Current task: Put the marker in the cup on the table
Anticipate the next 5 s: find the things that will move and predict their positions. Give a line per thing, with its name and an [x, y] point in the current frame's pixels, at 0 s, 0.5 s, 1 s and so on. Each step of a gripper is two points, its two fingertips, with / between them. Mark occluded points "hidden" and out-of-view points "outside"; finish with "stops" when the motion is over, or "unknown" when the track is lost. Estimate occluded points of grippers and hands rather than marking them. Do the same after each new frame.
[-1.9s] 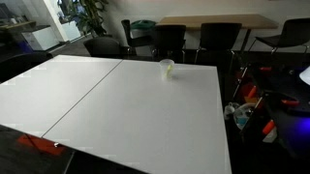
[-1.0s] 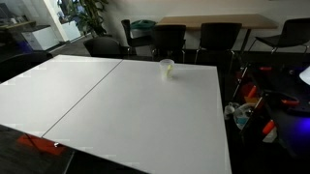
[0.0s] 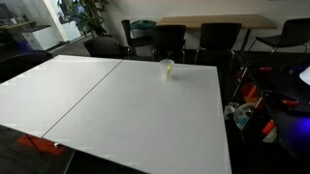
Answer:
gripper: outside outside outside outside outside [199, 3]/[188, 5] [191, 20]/[181, 23] [186, 34]/[176, 37] [181, 45]/[171, 48] stops

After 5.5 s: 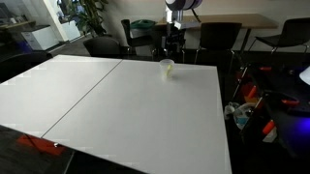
yellow marker: [169, 72] [169, 72] [169, 72] [169, 72] [169, 72] [168, 72] [167, 72] [168, 65] [169, 58] [168, 53] [157, 61]
gripper: [178, 52]/[168, 55] [175, 57]/[167, 59] [171, 60]/[165, 61] [170, 63]/[165, 65] [172, 65]/[167, 66] [171, 66]/[168, 67] [171, 65]/[168, 65] [173, 59]/[171, 59] [175, 49]/[172, 50] [173, 46]/[170, 47] [163, 54]/[161, 56]

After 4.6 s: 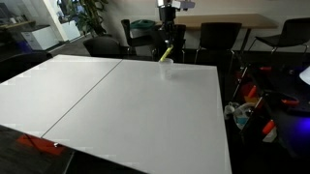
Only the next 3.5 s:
yellow marker: [167, 53] [155, 63] [152, 72] [152, 75] [151, 78] [151, 81] stops
gripper: [171, 47]/[169, 48] [160, 56]/[159, 58] [158, 67]/[156, 68] [159, 73]/[157, 75] [156, 73]/[155, 75] [155, 75]/[151, 78] [156, 69]/[147, 77] [157, 61]/[147, 69]

